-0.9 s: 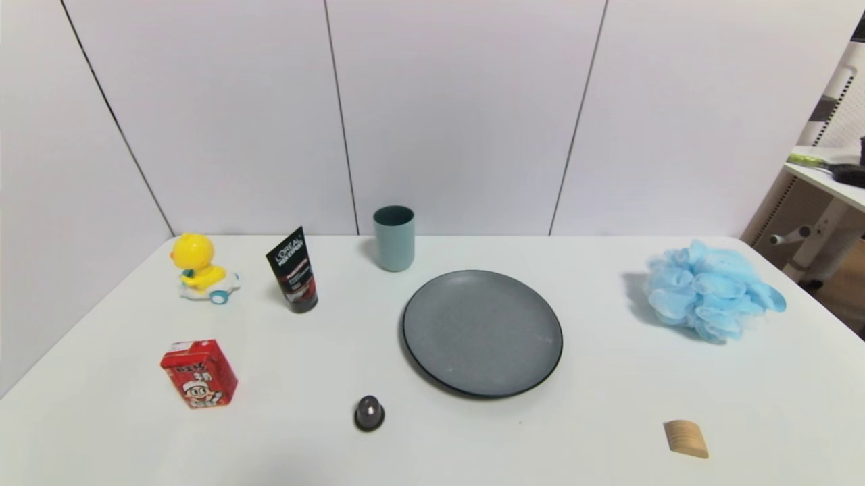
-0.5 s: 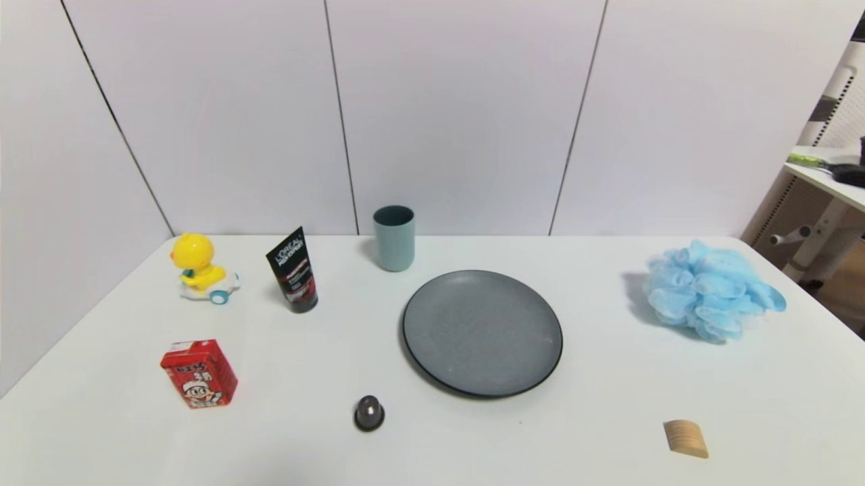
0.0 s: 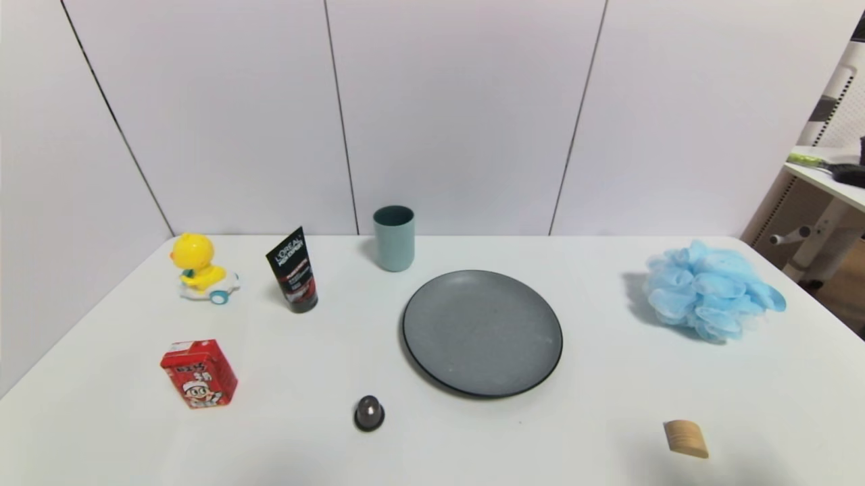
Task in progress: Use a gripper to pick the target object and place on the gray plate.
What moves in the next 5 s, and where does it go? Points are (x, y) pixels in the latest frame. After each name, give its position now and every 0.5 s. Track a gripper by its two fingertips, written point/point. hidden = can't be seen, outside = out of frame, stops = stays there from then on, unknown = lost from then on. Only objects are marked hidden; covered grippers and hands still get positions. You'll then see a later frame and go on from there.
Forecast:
blue bath pouf: (711, 290) (711, 290) (715, 294) (719, 297) (722, 301) (723, 305) (736, 305) (713, 300) (641, 294) (526, 287) (492, 296)
black gripper: outside (752, 154)/(754, 149) (723, 201)/(731, 191) (692, 251)/(707, 237) (667, 292)/(692, 274) (675, 300)/(696, 287) (697, 294)/(705, 287) (670, 286)/(679, 279) (592, 283)/(603, 275) (490, 275)/(499, 268) (461, 289)/(470, 282)

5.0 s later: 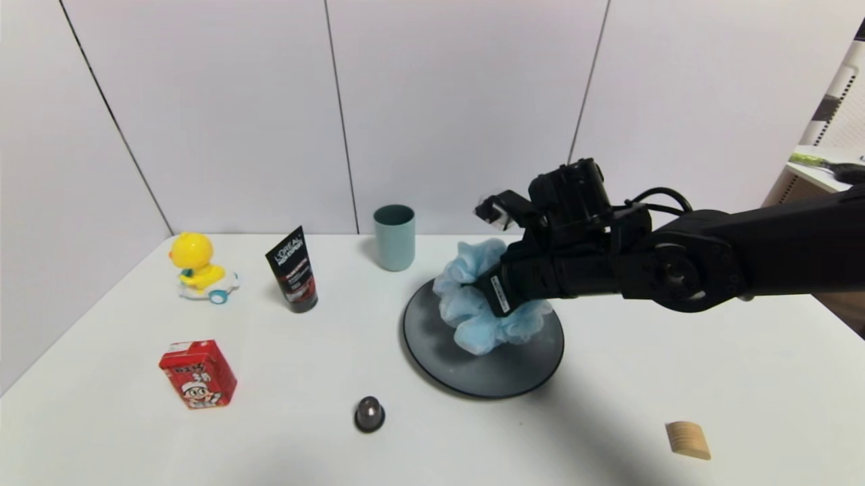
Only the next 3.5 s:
black gripper: (461, 289)/(470, 282) (527, 273)/(549, 254) (592, 258)/(628, 226) (693, 284)/(734, 243) (837, 400)/(864, 359) outside outside outside

